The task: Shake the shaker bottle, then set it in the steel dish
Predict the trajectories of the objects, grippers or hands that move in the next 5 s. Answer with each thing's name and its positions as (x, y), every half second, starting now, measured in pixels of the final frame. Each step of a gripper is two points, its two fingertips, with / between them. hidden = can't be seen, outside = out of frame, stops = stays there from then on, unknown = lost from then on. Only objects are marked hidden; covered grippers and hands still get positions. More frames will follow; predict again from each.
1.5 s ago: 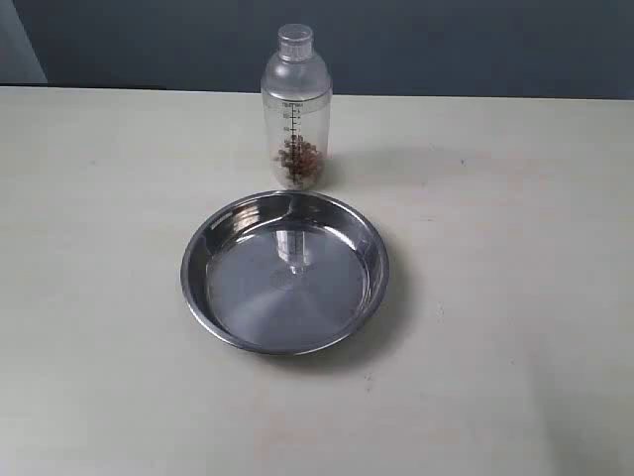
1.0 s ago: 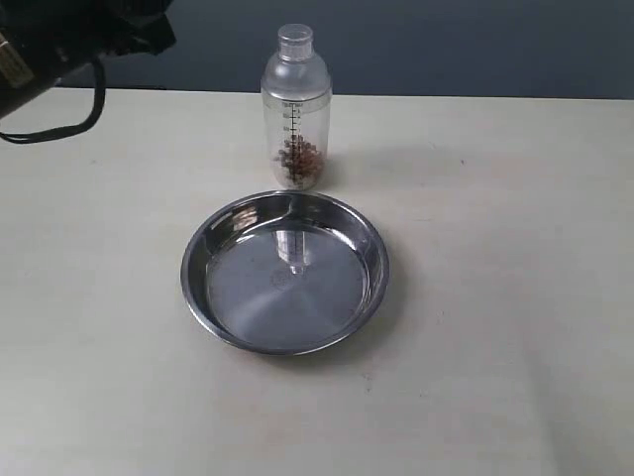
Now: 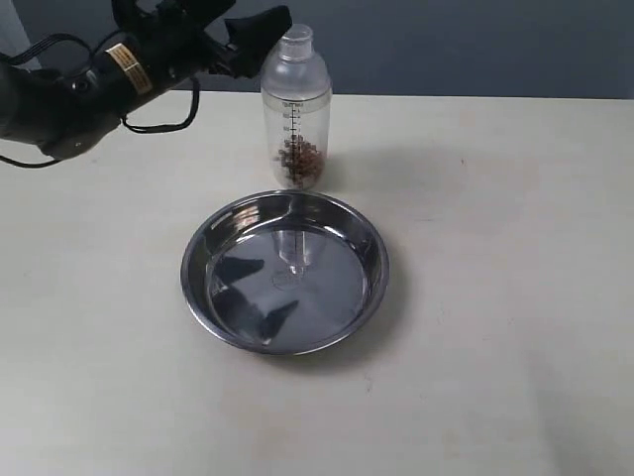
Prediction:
clear shaker bottle: (296, 110) (301, 108) (306, 106) (307, 106) (309, 106) (284, 48) (260, 42) (251, 123) (253, 145) (244, 155) (239, 177)
robot's left gripper: outside (290, 15)/(346, 33) (291, 77)/(342, 94) (292, 92)/(342, 111) (297, 107)/(340, 124) (291, 85)/(337, 101) outside (218, 118)/(281, 142) (172, 134)/(243, 144) (225, 156)/(295, 182) (223, 172)/(292, 195)

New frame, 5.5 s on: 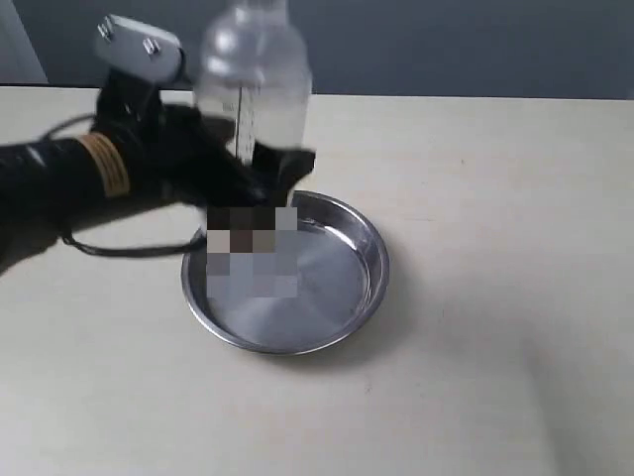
clear shaker bottle: (252, 114) (268, 136) (265, 102) (272, 140) (279, 107) (286, 63) (291, 57) (290, 138) (278, 153) (273, 173) (273, 188)
robot's left gripper: (234, 112)/(308, 135) (251, 137)/(322, 160) (255, 107)/(329, 132) (265, 147)/(334, 173) (264, 124)/(336, 146) (270, 125)/(342, 150) (279, 37)/(360, 61) (262, 167)/(328, 196) (261, 72)/(338, 100) (256, 34)/(336, 56) (263, 142)/(330, 166)

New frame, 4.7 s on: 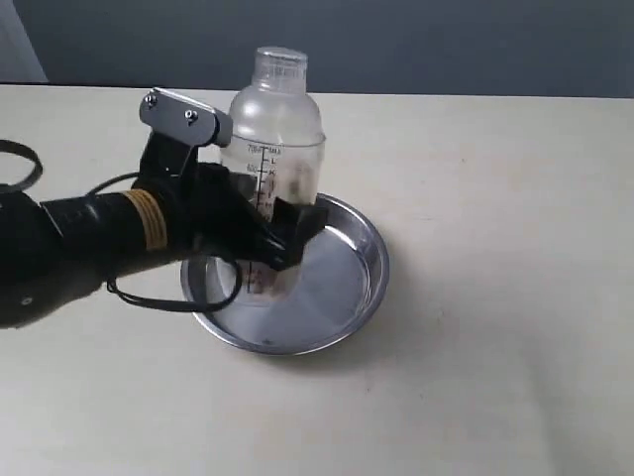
clear shaker bottle: (270, 180) (275, 193) (258, 183) (226, 149) (256, 134) (239, 102) (255, 166) (278, 104) (280, 119) (287, 133) (285, 131)
robot's left gripper: (257, 169)/(323, 191) (256, 98)/(329, 122) (201, 85)/(275, 98) (241, 170)/(309, 196) (243, 169)/(310, 192) (207, 7)/(289, 18) (238, 56)/(314, 71) (268, 168)/(332, 190) (272, 123)/(340, 145) (274, 16)/(353, 35) (273, 105)/(343, 131)

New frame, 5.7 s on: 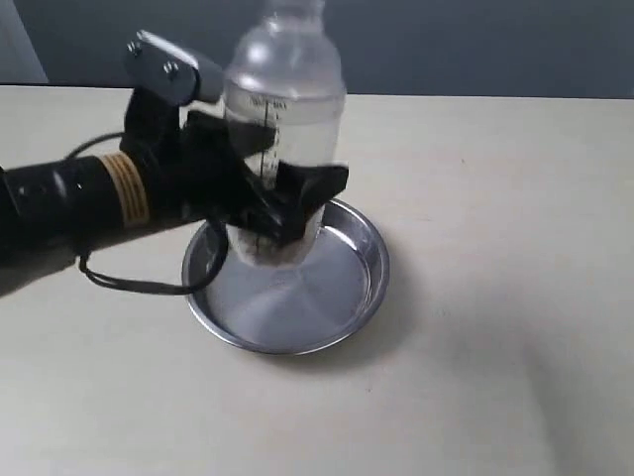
clear shaker bottle: (282, 129) (274, 79) (274, 52) (289, 101) (295, 165) (291, 186) (288, 194) (293, 201) (298, 204) stops
robot's left gripper: (272, 131)/(339, 165) (265, 93)/(336, 118) (256, 181)/(320, 206) (280, 142)/(341, 166) (276, 137)/(336, 159) (276, 177)/(332, 200) (266, 183)/(323, 202) (272, 185)/(328, 207) (277, 186)/(335, 212) (281, 179)/(346, 211) (270, 138)/(342, 169)

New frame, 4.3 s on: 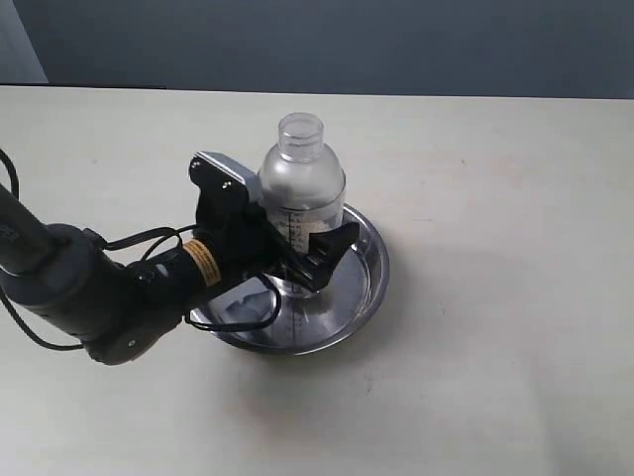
robot's left gripper: (279, 180)/(345, 212) (278, 156)/(346, 187) (258, 102)/(337, 138) (182, 19)/(184, 20) (24, 245)/(24, 245) outside outside stops

